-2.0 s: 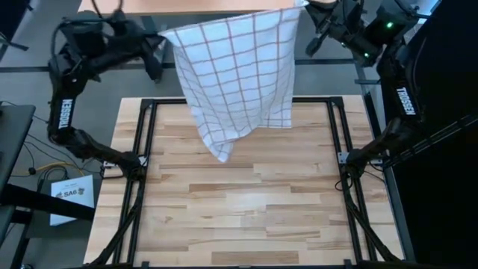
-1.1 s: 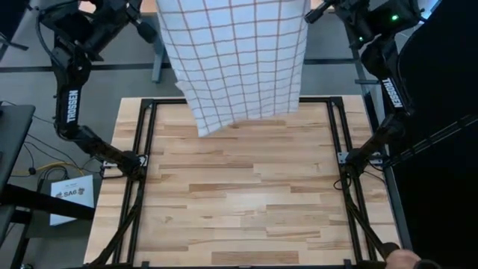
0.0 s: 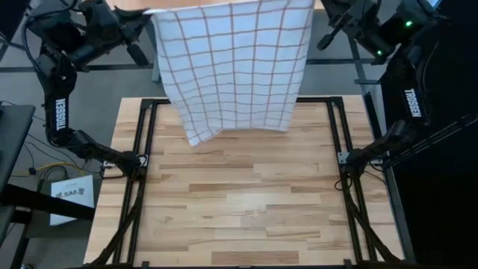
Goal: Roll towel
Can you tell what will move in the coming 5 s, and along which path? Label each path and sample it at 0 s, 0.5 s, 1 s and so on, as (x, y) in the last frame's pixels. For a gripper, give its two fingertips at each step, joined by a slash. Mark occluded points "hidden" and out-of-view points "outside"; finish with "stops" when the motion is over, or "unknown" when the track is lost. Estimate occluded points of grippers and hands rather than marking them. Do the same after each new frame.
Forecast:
white checkered towel: (234, 65) (245, 88) (238, 83) (231, 72) (232, 57) (229, 73) (230, 94) (235, 121) (238, 142) (240, 155) (240, 162)
robot's left gripper: (151, 11)/(151, 11) (167, 54)/(167, 54) (158, 51)/(158, 51) outside outside (144, 31)/(144, 31) (150, 65)/(150, 65) (171, 94)/(171, 94) (182, 123)/(182, 123) (189, 149)/(189, 149) (189, 180)/(189, 180)
robot's right gripper: outside (311, 15)/(311, 15) (312, 20)/(312, 20) outside outside (321, 9)/(321, 9) (318, 51)/(318, 51) (312, 81)/(312, 81) (304, 117)/(304, 117) (303, 140)/(303, 140) (303, 172)/(303, 172)

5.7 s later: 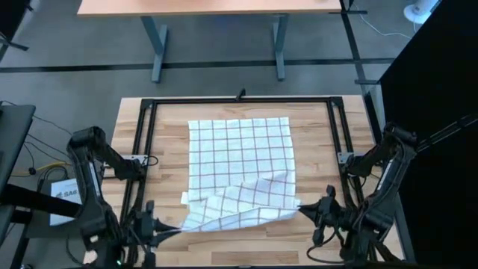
white checkered towel: (240, 173) (242, 180) (243, 173) (246, 162) (245, 158) (242, 156) (242, 153) stops
robot's left gripper: (180, 230)/(180, 230) (188, 251)/(188, 251) (198, 210)/(198, 210) (185, 162)/(185, 162) (186, 142)/(186, 142) (183, 131)/(183, 131) (186, 127)/(186, 127) (189, 121)/(189, 121) (185, 117)/(188, 121) (189, 126)/(193, 131) (188, 124)/(192, 129)
robot's right gripper: (298, 208)/(298, 208) (303, 221)/(303, 221) (301, 189)/(301, 189) (314, 142)/(314, 142) (304, 130)/(304, 130) (293, 118)/(293, 118) (291, 114)/(291, 114) (296, 111)/(296, 111) (292, 106)/(297, 103) (289, 110)/(293, 106) (287, 106)/(291, 104)

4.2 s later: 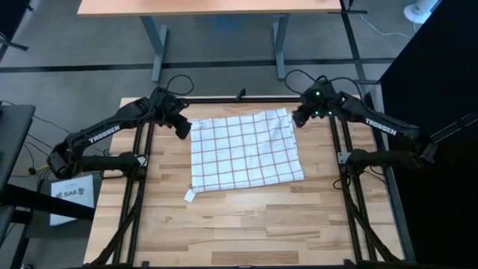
white checkered towel: (245, 150) (245, 150) (245, 150) (245, 150) (245, 150) (245, 150) (245, 150) (246, 150) (248, 149) (251, 147) (254, 144)
robot's right gripper: (293, 112)/(297, 108) (289, 111)/(293, 108) (283, 108)/(288, 106) (283, 112)/(288, 110) (283, 113)/(287, 111) (282, 114)/(286, 113) (279, 112)/(283, 111) (283, 114)/(283, 114) (293, 111)/(293, 111) (296, 112)/(296, 112) (299, 106)/(300, 105)

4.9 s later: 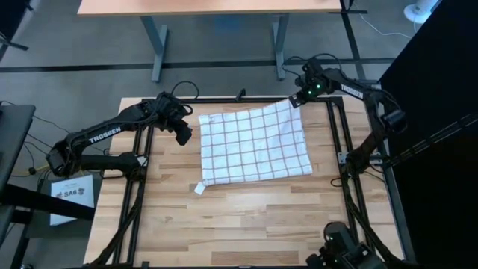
white checkered towel: (254, 144) (254, 145) (254, 145) (254, 145) (253, 145) (253, 145) (252, 148) (249, 160) (250, 170) (251, 181) (251, 183)
robot's left gripper: (188, 125)/(192, 130) (188, 125)/(191, 130) (199, 137)/(202, 143) (206, 140)/(208, 146) (205, 141)/(207, 147) (209, 150)/(209, 157) (212, 172)/(212, 179) (201, 184)/(201, 190) (195, 192)/(195, 199) (197, 197)/(196, 205) (196, 210)/(194, 218)
robot's right gripper: (298, 102)/(298, 102) (299, 116)/(303, 113) (296, 144)/(298, 139) (297, 155)/(299, 150) (294, 167)/(296, 162) (293, 170)/(295, 165) (294, 171)/(296, 165) (294, 190)/(295, 184) (288, 217)/(289, 211) (287, 225)/(287, 218) (298, 229)/(297, 221)

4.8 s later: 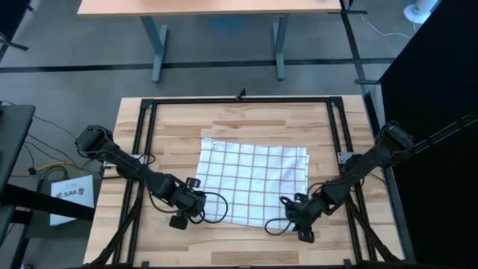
white checkered towel: (251, 183) (251, 183) (251, 183) (250, 183) (250, 182) (251, 182) (252, 182) (253, 183) (255, 189) (259, 189) (261, 187)
robot's left gripper: (197, 204)/(194, 212) (202, 213)/(200, 221) (201, 208)/(200, 216) (205, 214)/(203, 222) (205, 213)/(204, 221) (206, 210)/(205, 218) (206, 213)/(206, 213) (205, 214)/(205, 214) (203, 217)/(203, 217) (204, 206)/(204, 206) (207, 199)/(207, 199)
robot's right gripper: (293, 230)/(292, 223) (298, 226)/(297, 218) (291, 229)/(292, 217) (285, 232)/(286, 220) (285, 228)/(286, 216) (286, 227)/(287, 214) (289, 221)/(289, 220) (289, 223)/(289, 223) (289, 232)/(289, 232) (292, 237)/(292, 237) (296, 218)/(296, 218)

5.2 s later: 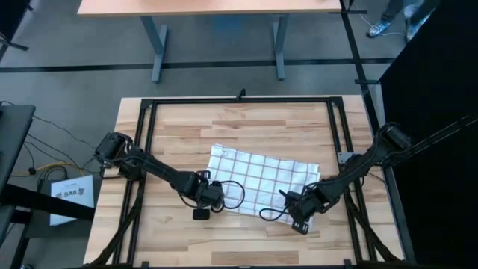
robot's left gripper: (208, 198)/(208, 198) (210, 192)/(210, 192) (210, 173)/(210, 179) (213, 179)/(213, 186) (205, 187)/(204, 194) (203, 178)/(205, 184) (202, 174)/(206, 179) (200, 180)/(205, 184) (205, 182)/(207, 185) (207, 182)/(207, 182) (207, 173)/(207, 173)
robot's right gripper: (297, 217)/(297, 217) (301, 214)/(302, 213) (304, 204)/(306, 197) (294, 211)/(294, 204) (293, 222)/(292, 213) stops

